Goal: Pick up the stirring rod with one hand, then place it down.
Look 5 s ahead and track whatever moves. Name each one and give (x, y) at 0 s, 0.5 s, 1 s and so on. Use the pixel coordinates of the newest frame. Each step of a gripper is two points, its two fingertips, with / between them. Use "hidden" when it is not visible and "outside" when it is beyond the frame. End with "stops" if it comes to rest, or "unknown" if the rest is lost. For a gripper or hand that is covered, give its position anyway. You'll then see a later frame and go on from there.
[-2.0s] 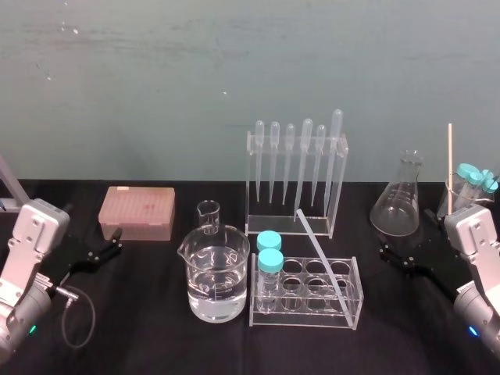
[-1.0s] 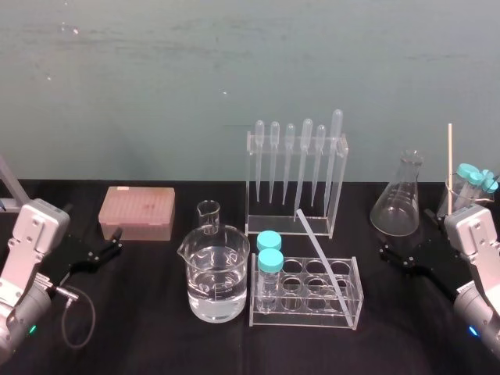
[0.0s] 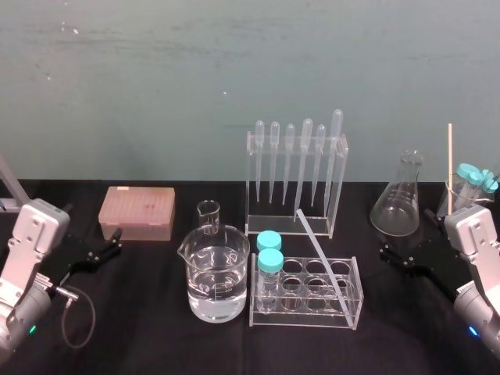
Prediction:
translucent white stirring rod: (326, 267) (326, 267) (326, 267) (326, 267) (326, 267) (326, 267) (326, 267) (327, 267) (334, 245) (342, 220) (349, 203)
robot's right gripper: (379, 234)/(422, 212) (380, 234)/(422, 212) (368, 196)/(415, 169) (302, 231)/(335, 203) (283, 257)/(311, 228) (284, 255)/(311, 228) (290, 248)/(305, 233) (299, 243)/(302, 240) (307, 227)/(310, 225) (323, 164)/(326, 161) (330, 171)/(333, 168)

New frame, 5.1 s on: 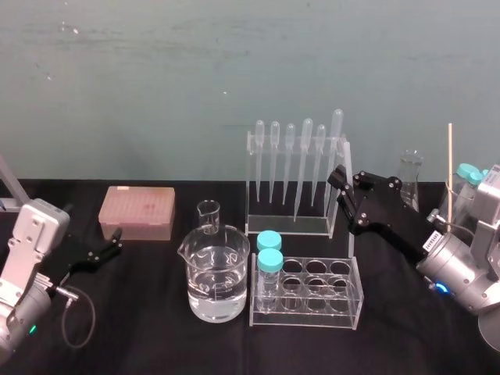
translucent white stirring rod: (350, 200) (350, 200) (350, 200) (350, 200) (350, 200) (350, 200) (350, 200) (350, 200) (348, 204) (342, 218) (334, 236)
robot's right gripper: (331, 172)/(334, 169) (330, 172)/(333, 169) (330, 172)/(333, 169) (330, 172)/(333, 169) (330, 172)/(333, 169) (330, 172)/(333, 169) (330, 172)/(333, 169) (330, 172)/(333, 169) (330, 174)/(333, 171) (319, 194)/(321, 191) (310, 212)/(312, 208)

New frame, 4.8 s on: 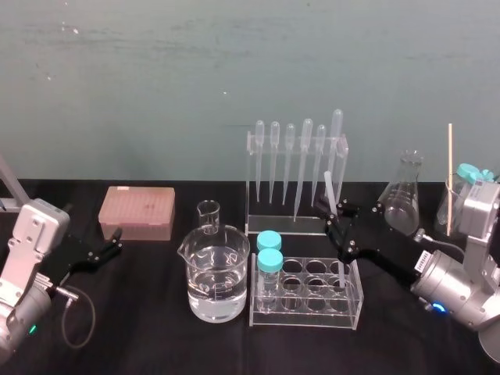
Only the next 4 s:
translucent white stirring rod: (337, 229) (330, 246) (328, 260) (328, 262) (326, 266) stops
robot's right gripper: (313, 204)/(316, 201) (304, 223)/(306, 220) (301, 238)/(303, 235) (301, 238)/(303, 235) (294, 242)/(305, 227) (288, 250)/(310, 220) (302, 204)/(331, 172) (367, 189)/(403, 178) (367, 197)/(403, 188)

